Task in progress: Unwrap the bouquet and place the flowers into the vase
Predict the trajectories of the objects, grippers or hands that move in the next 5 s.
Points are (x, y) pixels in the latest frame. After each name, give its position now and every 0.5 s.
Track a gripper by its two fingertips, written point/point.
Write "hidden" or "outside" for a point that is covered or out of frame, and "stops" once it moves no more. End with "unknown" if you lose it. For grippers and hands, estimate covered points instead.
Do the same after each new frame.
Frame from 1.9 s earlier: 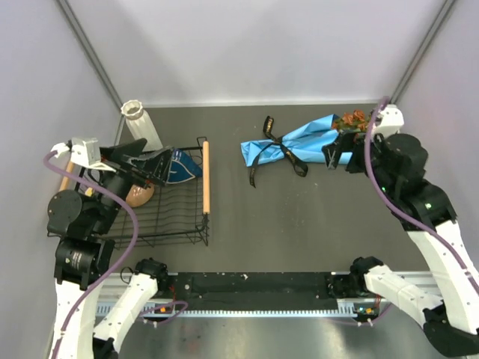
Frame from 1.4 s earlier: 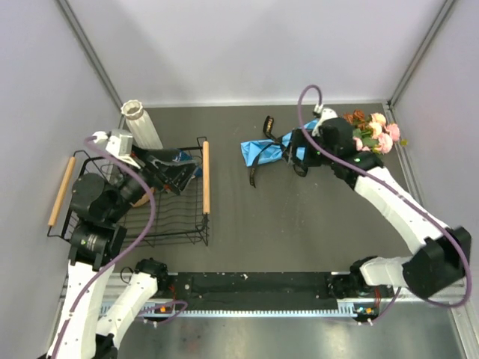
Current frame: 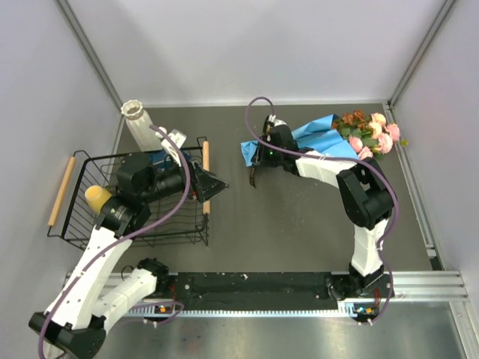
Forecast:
black ribbon with gold lettering: (277, 150) (275, 155) (284, 174) (287, 183) (288, 186) (289, 189) stops
blue wrapping paper: (305, 144) (307, 147) (312, 164) (315, 172) (317, 174) (316, 174) (314, 174) (311, 174) stops
bunch of pink and rust flowers: (359, 137) (359, 138) (358, 141) (358, 144) (358, 144) (358, 144) (356, 145) stops
robot's left gripper: (216, 176)/(230, 184) (226, 168)/(240, 175) (254, 142)/(272, 146) (267, 147)/(284, 149) (264, 171)/(279, 169) (274, 176)/(284, 173) (278, 170)/(278, 170) (279, 167)/(279, 167) (265, 173)/(272, 172) (281, 152)/(289, 150) (276, 172)/(285, 169)
robot's right gripper: (252, 161)/(258, 161) (260, 176)/(260, 176) (278, 199)/(278, 199) (291, 210)/(291, 210) (290, 213)/(290, 213) stops

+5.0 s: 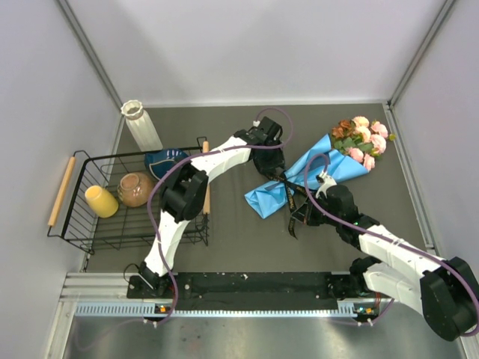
robot's left gripper: (276, 172)/(285, 169) (281, 177)/(287, 174) (281, 174)/(281, 174) (282, 168)/(285, 167) (284, 167)/(289, 165) (275, 177)/(284, 175) (280, 177)/(283, 176) (282, 175)/(282, 175) (284, 170)/(284, 170) (281, 156)/(281, 156) (274, 152)/(274, 152)
robot's right gripper: (293, 214)/(293, 214) (293, 214)/(293, 214) (293, 214)/(293, 214) (294, 215)/(294, 215) (295, 215)/(295, 215) (295, 215)/(295, 215) (295, 215)/(295, 215) (295, 216)/(295, 216) (295, 217)/(295, 217) (304, 219)/(304, 219) (321, 215)/(321, 215)

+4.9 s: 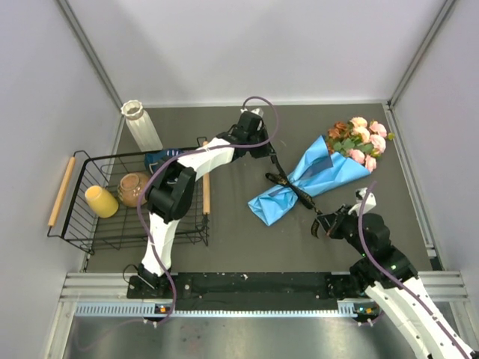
black ribbon with gold lettering: (293, 189) (298, 183) (301, 178) (296, 177) (293, 177) (293, 179) (292, 181) (288, 185) (291, 191) (295, 203) (298, 212)
blue wrapping paper: (311, 179) (319, 180) (325, 182) (319, 182) (315, 182) stops
robot's left gripper: (274, 153)/(274, 153) (266, 131)/(266, 131) (252, 115)/(252, 115) (233, 105)/(233, 105) (227, 98)/(227, 98) (225, 98)/(225, 98) (229, 85)/(229, 85) (238, 112)/(253, 111) (248, 150)/(260, 152) (258, 175)/(269, 178) (270, 197)/(275, 198)
robot's right gripper: (318, 216)/(318, 216) (339, 193)/(339, 193) (348, 188)/(348, 188) (355, 189)/(355, 189) (382, 182)/(382, 182) (413, 181)/(413, 181) (393, 187)/(393, 187) (306, 216)/(306, 216) (294, 247)/(296, 247) (299, 195)/(301, 195) (296, 191)/(300, 191)

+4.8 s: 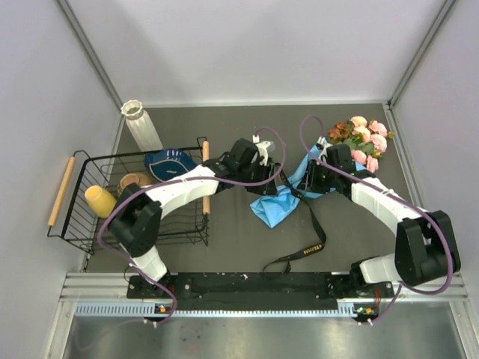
robot's left gripper: (270, 192)/(277, 194) (268, 202)/(273, 203) (268, 204)/(273, 205) (268, 205)/(273, 205) (268, 205)/(274, 206) (268, 206)/(276, 207) (268, 206)/(276, 207) (266, 206)/(274, 207) (263, 203)/(273, 205) (262, 203)/(276, 206) (275, 203)/(282, 205)
robot's right gripper: (298, 188)/(302, 189) (293, 200)/(294, 200) (295, 192)/(299, 192) (298, 188)/(299, 188) (294, 189)/(297, 189) (291, 191)/(295, 190) (294, 191)/(294, 191) (303, 190)/(303, 190) (310, 205)/(310, 205) (306, 205)/(313, 205) (299, 197)/(300, 197)

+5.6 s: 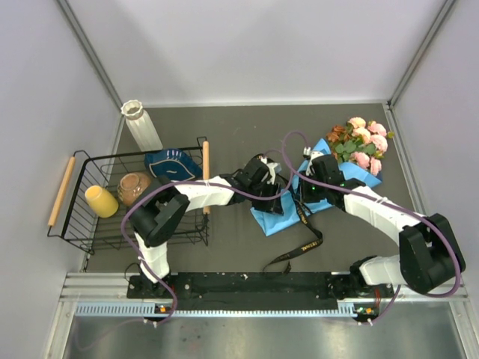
black ribbon with gold lettering: (299, 213) (299, 213) (301, 213) (302, 213) (302, 214) (301, 214) (300, 214) (300, 214) (297, 210) (292, 203) (331, 199)
robot's right gripper: (295, 197)/(298, 197) (296, 197)/(297, 197) (303, 196)/(303, 196) (313, 208)/(313, 208) (312, 218)/(321, 221) (297, 211)/(302, 211) (292, 202)/(300, 201) (289, 198)/(298, 195) (292, 197)/(296, 195) (303, 176)/(303, 176) (353, 107)/(353, 107)

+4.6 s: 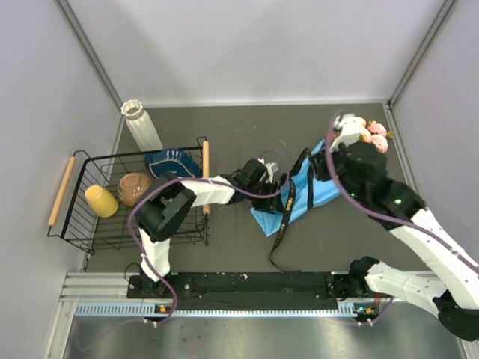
black ribbon with gold lettering: (293, 199) (346, 199) (399, 198) (422, 234) (398, 210) (398, 232) (382, 238) (376, 242) stops
robot's left gripper: (275, 212)/(284, 212) (275, 212)/(284, 212) (275, 212)/(285, 212) (275, 212)/(285, 212) (274, 212)/(286, 212) (274, 211)/(286, 212) (274, 211)/(287, 212) (272, 207)/(287, 208) (261, 184)/(275, 189) (233, 186)/(251, 191) (256, 211)/(269, 215)
robot's right gripper: (310, 156)/(310, 156) (393, 75)/(393, 75) outside outside (463, 127)/(463, 127) (471, 200)/(471, 200) (422, 202)/(430, 212) (413, 197)/(435, 215) (304, 172)/(331, 175) (274, 156)/(299, 153) (294, 171)/(320, 170)

